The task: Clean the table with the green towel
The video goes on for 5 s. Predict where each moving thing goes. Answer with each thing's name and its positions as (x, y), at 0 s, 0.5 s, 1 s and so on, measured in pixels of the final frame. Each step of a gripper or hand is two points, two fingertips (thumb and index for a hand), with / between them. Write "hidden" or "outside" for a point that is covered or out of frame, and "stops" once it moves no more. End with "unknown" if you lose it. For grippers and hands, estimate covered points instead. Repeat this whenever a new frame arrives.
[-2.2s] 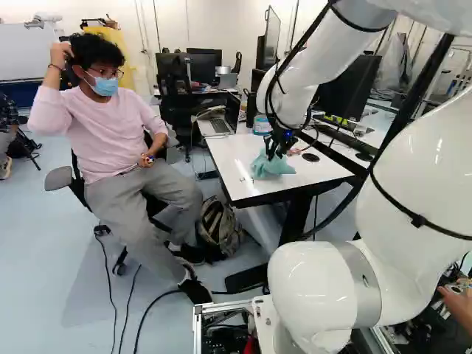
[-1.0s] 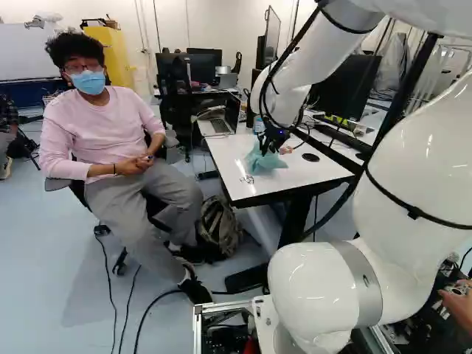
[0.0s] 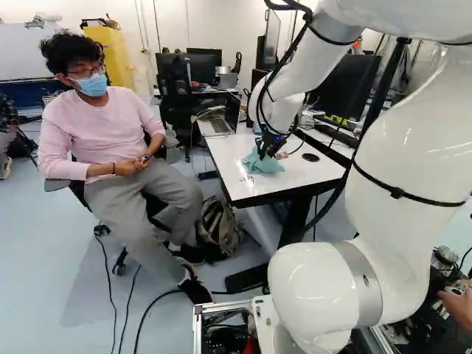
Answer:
green towel: (261, 162) (260, 164) (261, 164) (261, 164) (261, 165) (257, 166) (248, 169) (244, 174) (248, 179) (257, 178) (259, 173)
robot's right gripper: (260, 160)/(264, 160) (260, 162)/(263, 162) (260, 163)/(263, 163) (260, 164)/(263, 164) (260, 164)/(264, 164) (256, 165)/(259, 164) (246, 168)/(249, 168) (240, 174)/(243, 173) (245, 180)/(249, 179) (256, 179)/(260, 178) (259, 172)/(262, 172)

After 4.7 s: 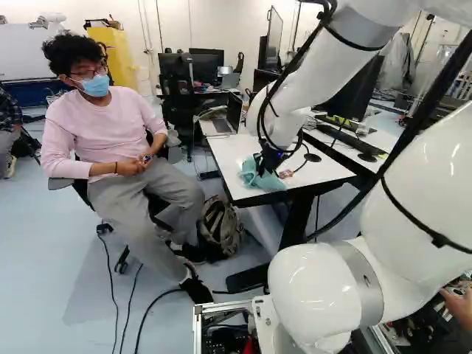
green towel: (260, 177) (257, 171) (254, 174) (250, 177) (249, 179) (260, 177) (264, 173) (265, 169) (267, 166) (269, 162) (270, 156)
robot's right gripper: (259, 176)/(263, 176) (255, 170)/(259, 170) (244, 169)/(247, 169) (239, 175)/(242, 175) (247, 179)/(250, 179) (259, 177)/(262, 177) (265, 172)/(268, 172) (264, 167)/(268, 167) (264, 163)/(267, 163) (266, 161)/(270, 161) (266, 153)/(270, 153)

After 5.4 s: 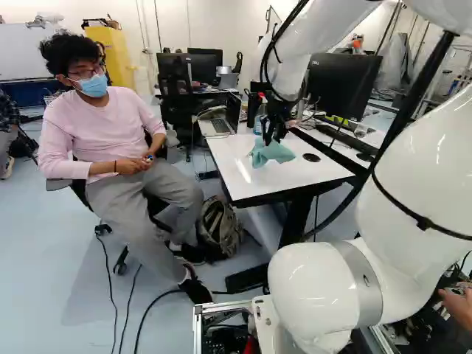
green towel: (270, 152) (270, 151) (272, 152) (275, 151) (280, 149) (288, 145) (295, 141) (306, 139) (319, 137) (325, 136) (327, 143)
robot's right gripper: (266, 150)/(270, 150) (264, 149)/(268, 148) (266, 152)/(270, 151) (267, 152)/(271, 151) (275, 146)/(279, 146) (284, 143)/(288, 143) (292, 139)/(296, 140) (303, 136)/(307, 137) (317, 136)/(320, 136) (326, 134)/(330, 135) (324, 133)/(332, 135)

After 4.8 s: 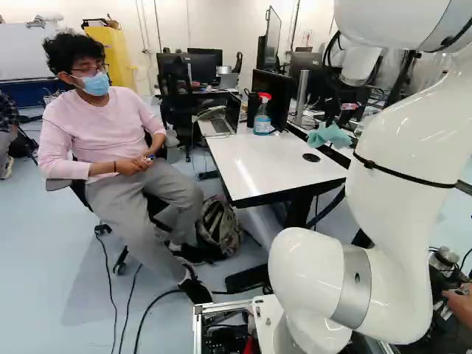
green towel: (328, 136) (323, 157) (321, 167) stops
operator's hand: (467, 294)/(443, 293) (465, 291)/(443, 292) (461, 286)/(444, 290) outside outside outside outside outside (460, 282)/(450, 288) (464, 290)/(451, 295) (468, 299)/(451, 302)
robot's right gripper: (326, 134)/(330, 134) (317, 130)/(341, 135) (313, 127)/(347, 134) (311, 128)/(344, 134) (305, 130)/(338, 135) (296, 133)/(327, 138) (284, 137)/(314, 141) (269, 143)/(299, 146) (258, 149)/(288, 150) (250, 155)/(281, 155) (246, 159)/(277, 158)

